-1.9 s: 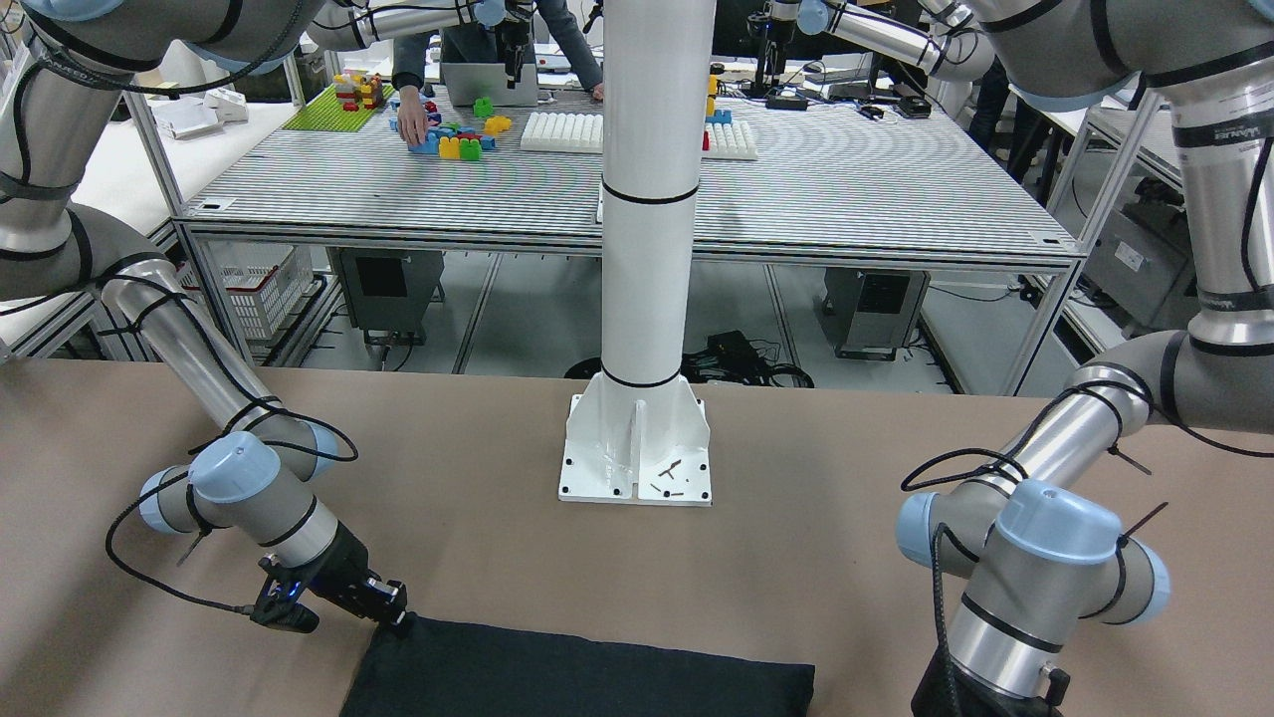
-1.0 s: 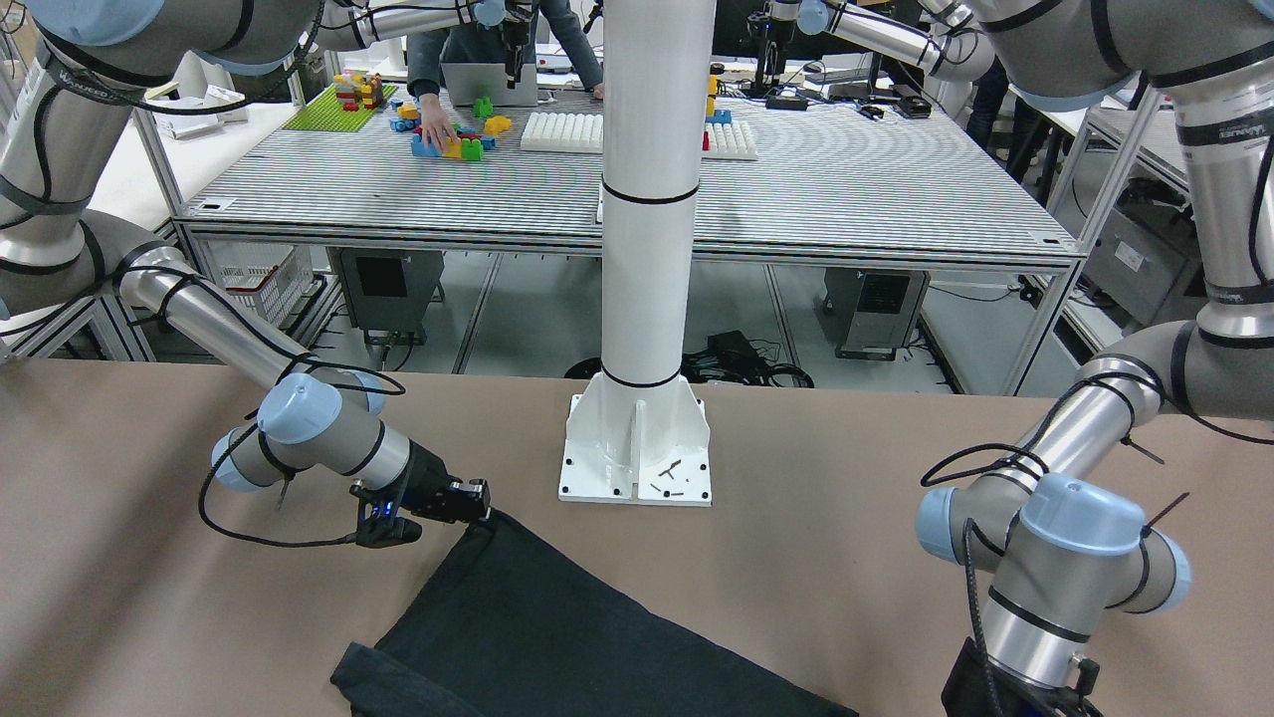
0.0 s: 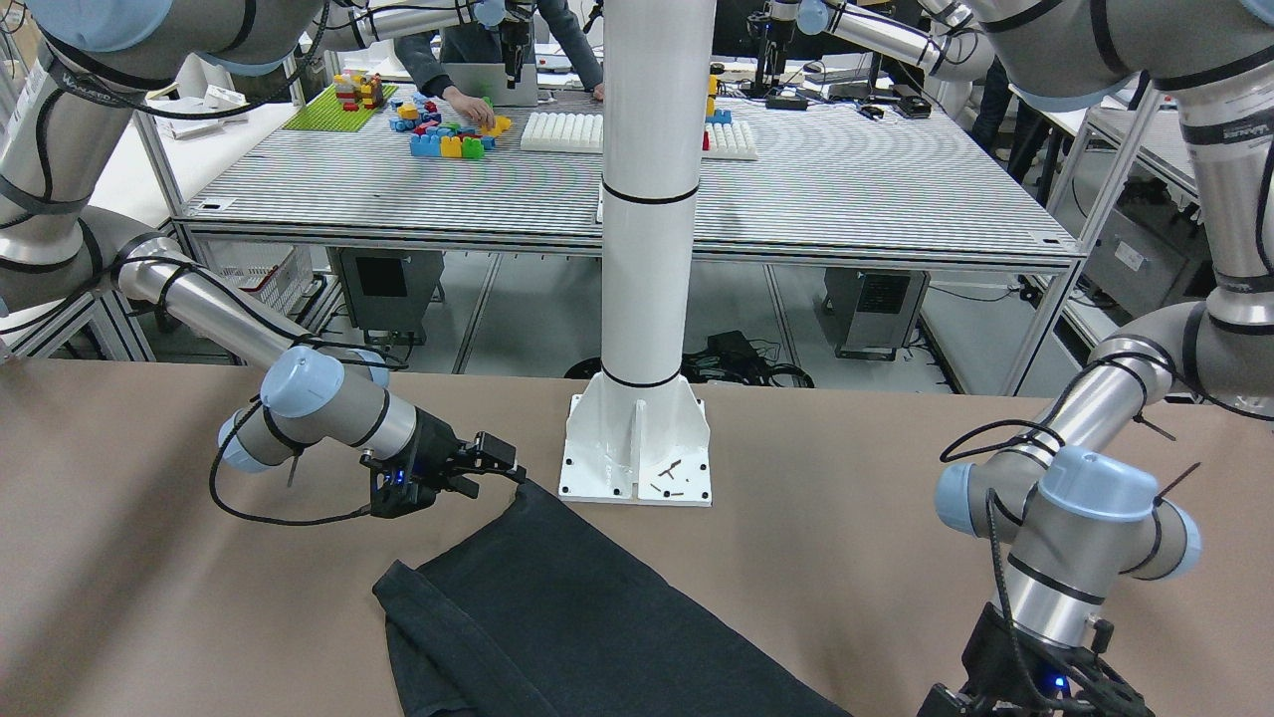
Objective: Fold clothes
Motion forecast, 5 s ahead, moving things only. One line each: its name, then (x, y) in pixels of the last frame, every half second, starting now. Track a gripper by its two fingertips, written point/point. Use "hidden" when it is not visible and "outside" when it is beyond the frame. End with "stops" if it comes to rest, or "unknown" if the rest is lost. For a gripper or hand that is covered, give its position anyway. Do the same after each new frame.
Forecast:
black garment: (577, 627) (577, 627) (577, 627) (577, 627) (577, 627) (577, 627) (577, 628) (578, 635) (580, 642) (584, 646) (588, 651)
left gripper: (478, 492)/(523, 476) (428, 540)/(478, 528) (423, 544)/(472, 533) (419, 549)/(467, 537) (414, 553)/(462, 542) (414, 554)/(463, 544) (414, 554)/(464, 546) (410, 565)/(459, 556) (404, 576)/(454, 566) (388, 593)/(443, 579) (372, 609)/(431, 593)
right gripper: outside (814, 691)/(876, 697) (811, 697)/(870, 703) (808, 702)/(864, 709) (804, 707)/(858, 715) (807, 710)/(838, 715) (810, 713)/(818, 715) outside outside outside outside

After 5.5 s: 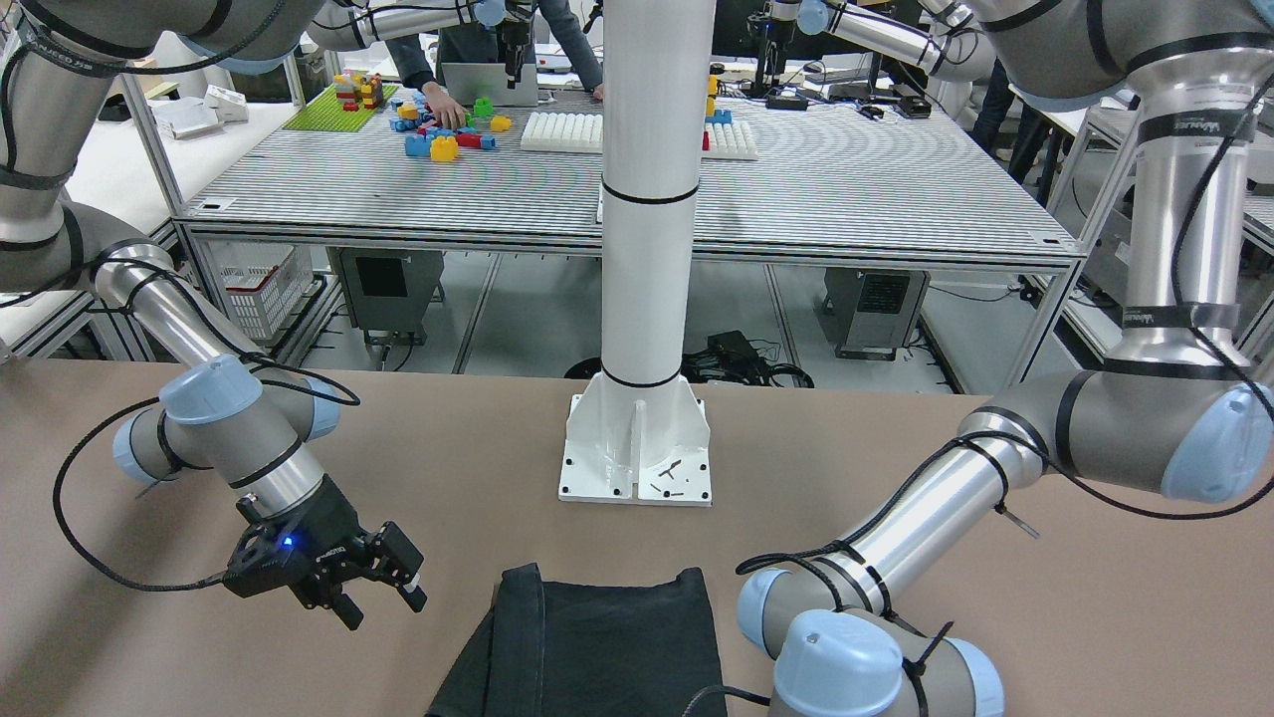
black garment: (591, 655) (591, 655) (591, 655) (591, 655) (591, 655) (590, 655) (588, 655) (585, 656) (577, 657) (569, 658) (565, 659)
left gripper: (356, 625)/(420, 605) (362, 662)/(440, 642) (366, 695)/(458, 675) outside outside outside outside outside outside outside outside

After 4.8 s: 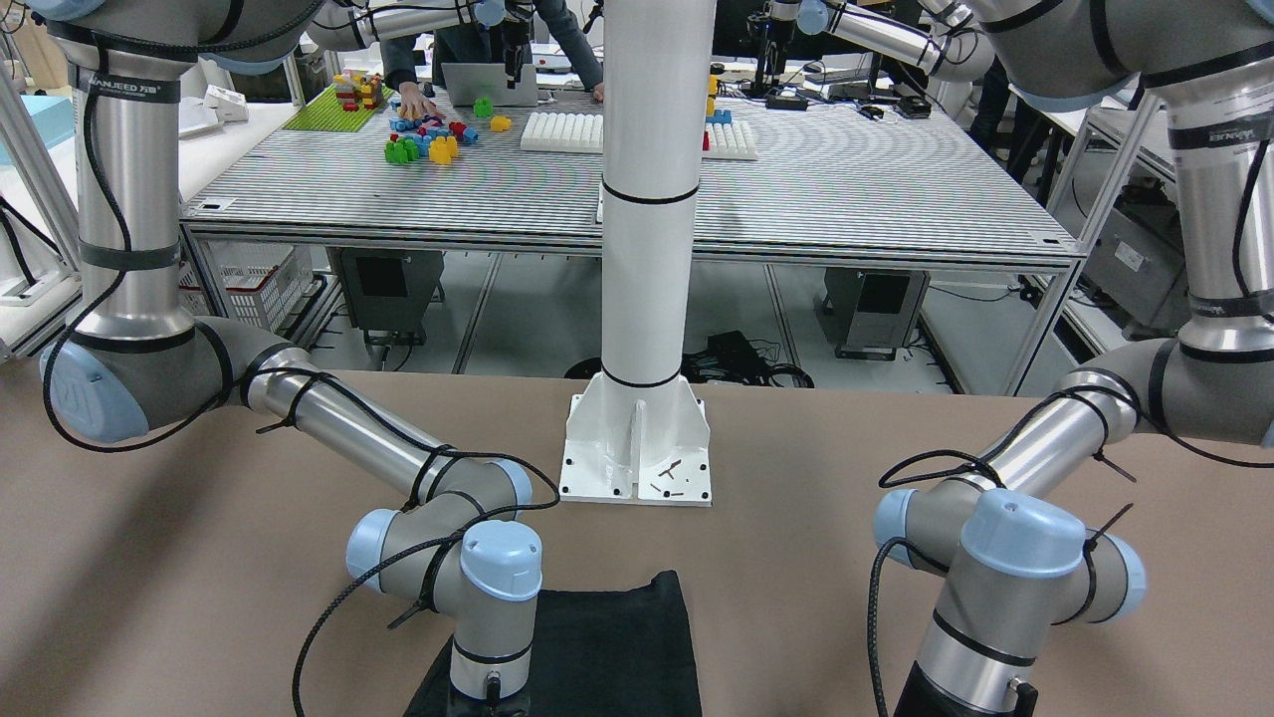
black garment: (565, 659) (565, 659) (564, 659) (549, 661) (534, 662) (520, 663) stops

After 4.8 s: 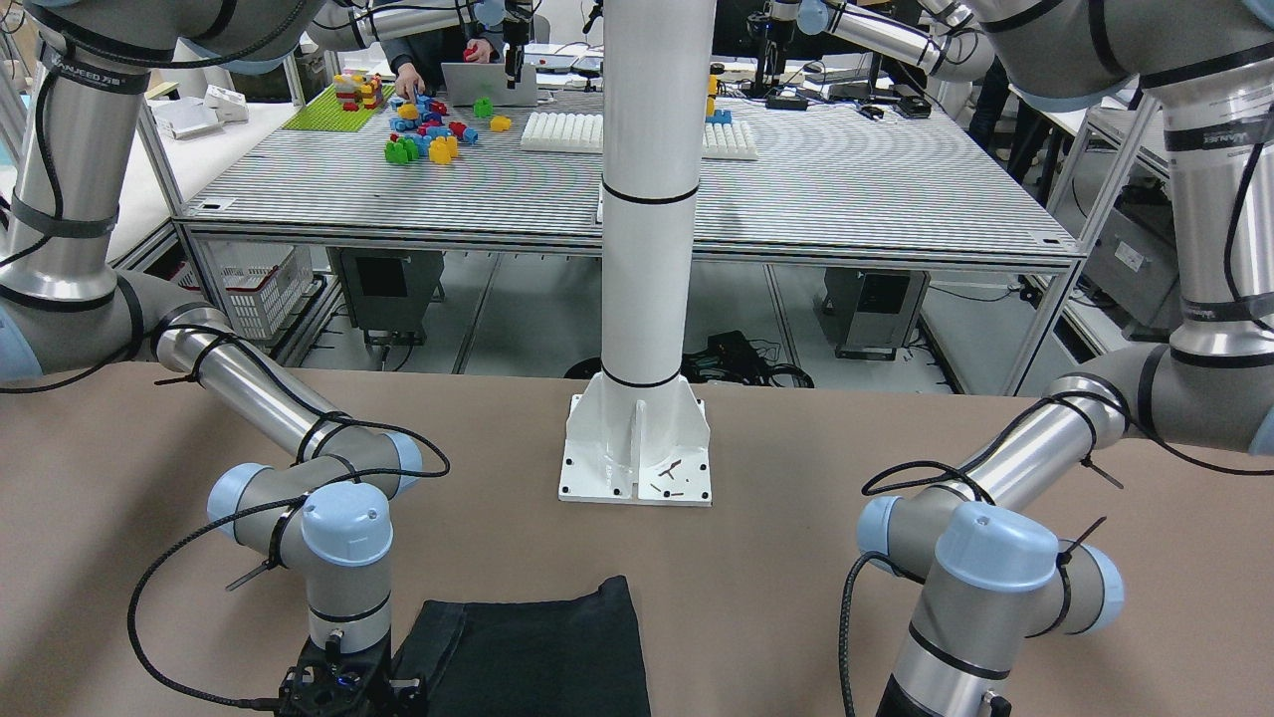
left gripper: outside outside outside (229, 715)/(318, 715) (237, 704)/(328, 697) (270, 692)/(351, 683) (310, 681)/(377, 675) (351, 671)/(402, 666) (378, 655)/(427, 655) (403, 638)/(451, 644) (442, 630)/(472, 632)

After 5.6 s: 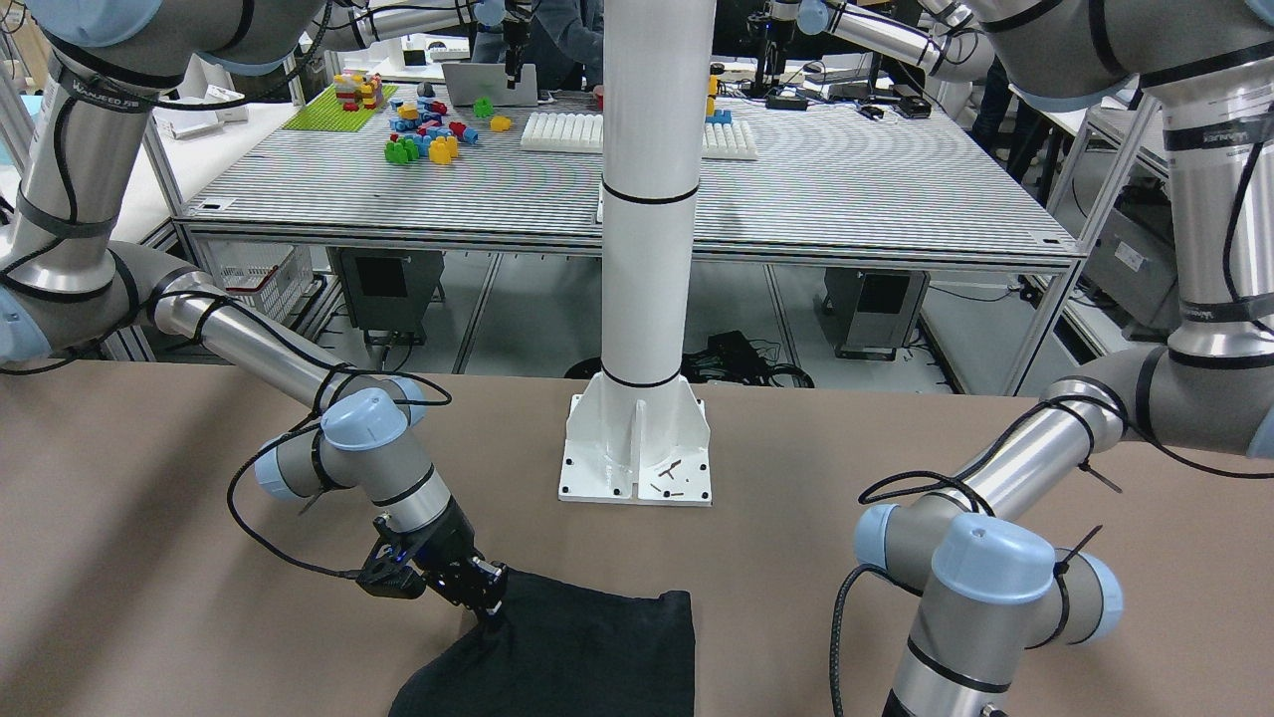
black garment: (561, 655) (560, 655) (559, 655) (557, 655) (557, 655) (556, 656) (554, 657) (544, 639) (533, 616) (521, 604) (510, 636)
left gripper: (490, 621)/(498, 617) (489, 623)/(497, 618) (488, 624)/(496, 619) (488, 625)/(496, 619) (488, 625)/(496, 619) (485, 625)/(493, 619) (481, 625)/(489, 619) (480, 588)/(488, 582) (480, 542)/(488, 536) (475, 516)/(483, 510) (447, 583)/(455, 577)
right gripper: outside outside outside (650, 585)/(704, 593) (648, 596)/(698, 603) (650, 595)/(684, 599) (654, 589)/(666, 591) (649, 557)/(657, 559) (641, 520)/(649, 522) (634, 507)/(642, 509) (626, 597)/(634, 600)

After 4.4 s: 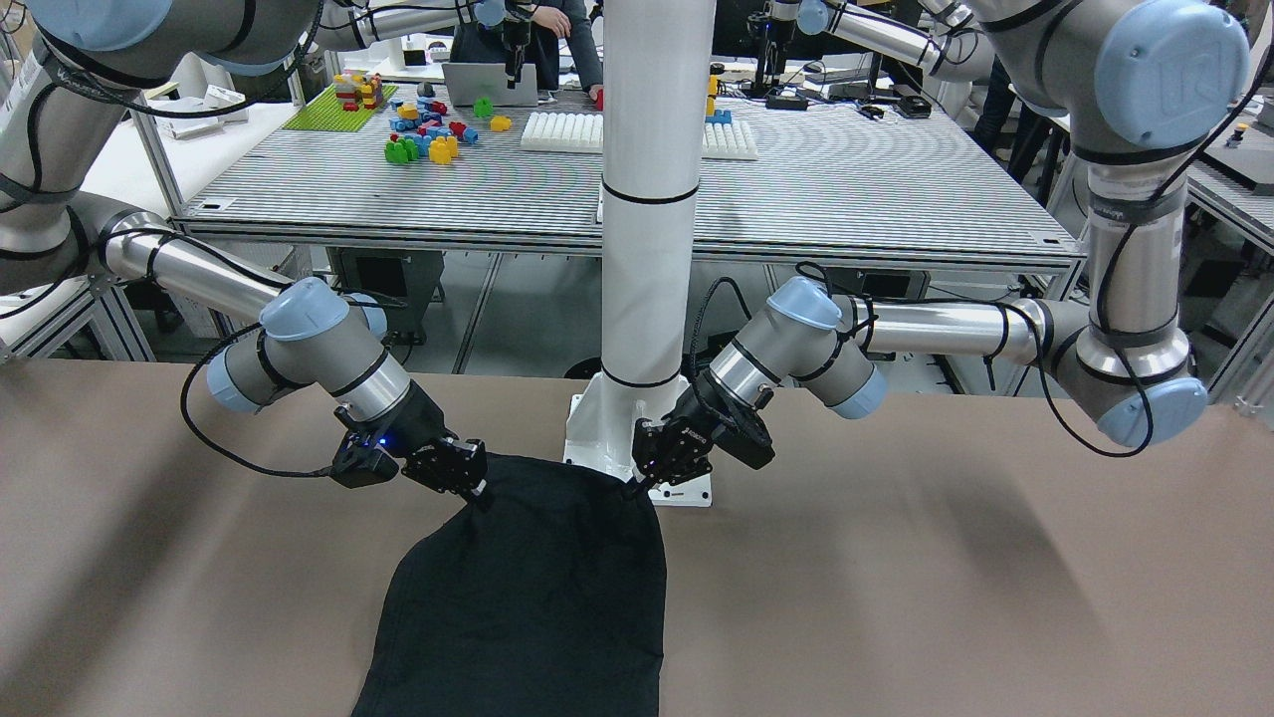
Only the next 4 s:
black garment: (523, 597) (512, 630) (502, 661) (504, 684) (504, 697) (499, 697) stops
left gripper: (480, 504)/(488, 498) (453, 571)/(461, 565) (426, 636)/(435, 630) (411, 686)/(420, 684) (410, 715)/(427, 715) (429, 715)/(462, 715) (448, 715)/(497, 715) outside outside
right gripper: (635, 490)/(643, 492) (628, 580)/(636, 583) (623, 664)/(631, 668) (639, 696)/(650, 698) (649, 715)/(661, 715) outside outside outside outside

